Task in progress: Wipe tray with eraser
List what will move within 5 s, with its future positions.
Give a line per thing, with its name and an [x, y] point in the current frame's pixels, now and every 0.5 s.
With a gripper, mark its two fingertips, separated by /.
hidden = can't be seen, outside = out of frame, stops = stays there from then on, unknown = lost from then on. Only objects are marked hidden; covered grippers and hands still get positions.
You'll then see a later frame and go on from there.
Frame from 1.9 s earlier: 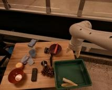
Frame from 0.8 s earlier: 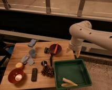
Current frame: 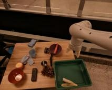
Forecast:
robot's right gripper: [68, 52]/[80, 57] [62, 51]/[74, 55] [50, 58]/[62, 60] [49, 58]/[61, 60] [43, 61]/[55, 62] [36, 63]/[48, 63] [35, 63]/[47, 63] [28, 67]/[40, 66] [29, 70]/[40, 68] [30, 71]/[40, 70] [32, 73]/[40, 72]

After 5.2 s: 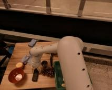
black eraser: [36, 75] [34, 73] [35, 65] [41, 54] [45, 52] [50, 52] [58, 55] [65, 61] [67, 62] [68, 63] [70, 65]
robot's right gripper: [34, 72]/[38, 72] [36, 71]/[36, 71] [36, 63]/[37, 63] [44, 50]/[45, 50] [51, 49]/[51, 49] [51, 49]/[52, 49] [61, 52]/[62, 53] [69, 59]/[69, 60] [70, 60]/[70, 61] [70, 61]/[71, 61] [76, 65]/[77, 65]

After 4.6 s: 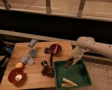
black eraser: [69, 63] [71, 66] [73, 69] [74, 70] [73, 70] [75, 71] [77, 71] [76, 69] [69, 68] [74, 71] [72, 71]
robot's right gripper: [71, 61]/[72, 62] [77, 65]/[77, 66] [76, 68]/[77, 69] [77, 69]/[78, 70] [76, 68]/[77, 68] [76, 71]/[76, 72] [82, 71]/[83, 72] [79, 68]/[79, 68] [72, 67]/[72, 68] [77, 70]/[77, 71] [80, 70]/[81, 71]

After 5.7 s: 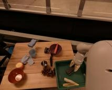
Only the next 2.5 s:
black eraser: [71, 70] [70, 70] [70, 70] [70, 70] [74, 72] [76, 72]
robot's right gripper: [74, 69]/[75, 69] [80, 71]/[80, 72] [78, 68]/[78, 69] [73, 69]/[73, 70] [79, 71]/[79, 72] [78, 70]/[78, 71]

